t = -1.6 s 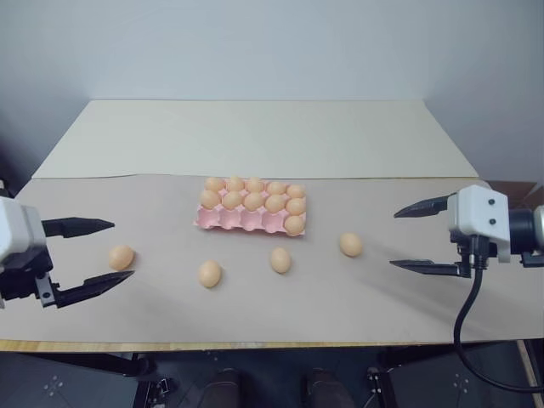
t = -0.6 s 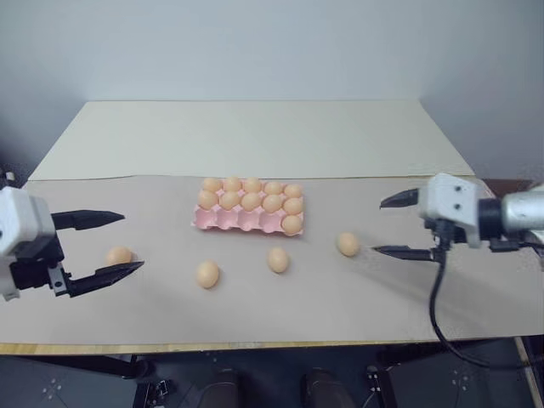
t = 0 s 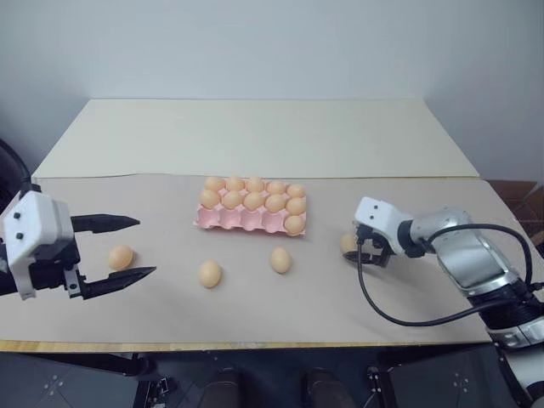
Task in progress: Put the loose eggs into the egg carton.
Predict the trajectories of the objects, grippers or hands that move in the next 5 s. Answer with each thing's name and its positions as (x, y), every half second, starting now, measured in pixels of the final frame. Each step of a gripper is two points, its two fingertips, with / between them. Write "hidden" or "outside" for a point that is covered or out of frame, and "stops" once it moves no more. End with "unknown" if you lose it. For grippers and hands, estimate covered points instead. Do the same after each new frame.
brown egg: (351, 244) (341, 239) (332, 233) (326, 230) (328, 230) (330, 230) (326, 228) (323, 217) (323, 210) (322, 208) (315, 206)
brown egg: (121, 258) (119, 258) (117, 259) (118, 258) (118, 258) (118, 258) (118, 258) (118, 258) (116, 259) (113, 261) (110, 263)
left gripper: (140, 222)/(156, 267) (135, 229)/(151, 274) (130, 237)/(146, 280) (127, 240)/(143, 283) (126, 239)/(142, 282) (124, 239)/(141, 281) (124, 240)/(141, 283) stops
right gripper: (354, 224)/(343, 255) (356, 221)/(344, 251) (357, 217)/(345, 247) (353, 211)/(342, 242) (345, 213)/(334, 242) (337, 215)/(325, 243) (334, 221)/(326, 239) (338, 220)/(328, 240) (338, 209)/(324, 235) (332, 196)/(318, 220) (328, 193)/(313, 217)

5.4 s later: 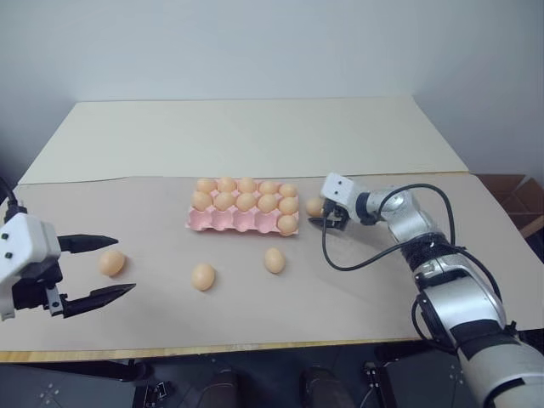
brown egg: (316, 207) (314, 204) (293, 207) (265, 218) (269, 220) (270, 220) (271, 220) (271, 220) (271, 220) (268, 220) hidden
brown egg: (274, 260) (274, 260) (274, 260) (274, 260) (278, 260) (279, 260) (279, 260) (280, 260) (278, 260) (268, 240) (247, 216)
left gripper: (119, 241)/(136, 284) (116, 241)/(134, 286) (112, 249)/(130, 292) (107, 258)/(125, 299) (116, 247)/(133, 289) (121, 245)/(138, 287) (123, 244)/(140, 287) (124, 245)/(140, 288) (123, 248)/(139, 290) (120, 253)/(137, 295) (118, 259)/(134, 300)
right gripper: (322, 196)/(308, 219) (318, 199)/(308, 212) (294, 194)/(288, 215) (263, 197)/(262, 228) (286, 190)/(283, 233) (297, 213)/(292, 255) (293, 227)/(284, 266) (286, 238)/(273, 272) (280, 249)/(268, 273) (269, 232)/(260, 252) (250, 202)/(239, 224)

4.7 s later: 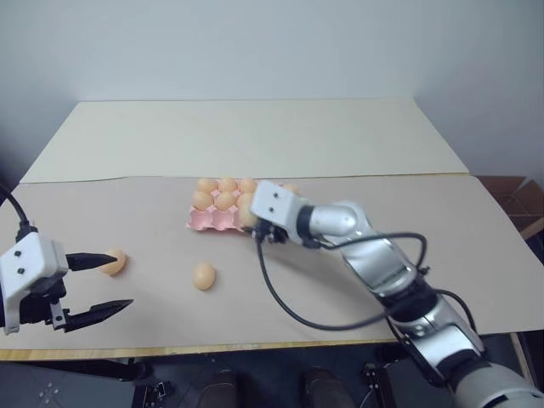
brown egg: (203, 276) (203, 276) (205, 275) (206, 275) (208, 275) (208, 274) (206, 272) (211, 259) (220, 238) (229, 217) (228, 216)
left gripper: (117, 259)/(133, 300) (118, 259)/(134, 300) (126, 251)/(143, 293) (150, 253)/(168, 289) (173, 255)/(192, 286) (194, 254)/(213, 280) (204, 257)/(220, 275) (210, 240)/(226, 257) (216, 210)/(235, 230) (223, 181)/(244, 203) (186, 200)/(208, 225)
right gripper: (252, 207)/(242, 228) (249, 198)/(237, 222) (257, 184)/(244, 214) (281, 205)/(271, 241) (306, 226)/(298, 267) (314, 229)/(306, 272) (314, 222)/(303, 264) (316, 217)/(303, 258) (316, 213)/(302, 254) stops

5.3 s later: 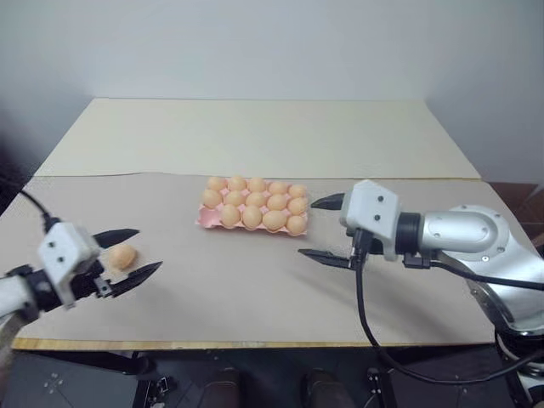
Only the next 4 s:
brown egg: (122, 256) (122, 256) (120, 257) (121, 255) (133, 242) (194, 199) (210, 212) (206, 217) (207, 217)
left gripper: (140, 230)/(162, 262) (59, 228)/(100, 247) (88, 231)/(124, 245) (112, 238)/(143, 247) (126, 233)/(151, 241) (188, 192)/(209, 201) (205, 189)/(224, 204) (192, 184)/(219, 207) (147, 212)/(174, 247)
right gripper: (310, 206)/(298, 250) (297, 207)/(290, 256) (303, 208)/(295, 256) (310, 208)/(300, 255) (313, 205)/(302, 251) (316, 198)/(303, 243) (325, 200)/(309, 244) (326, 201)/(310, 245) (344, 199)/(332, 242)

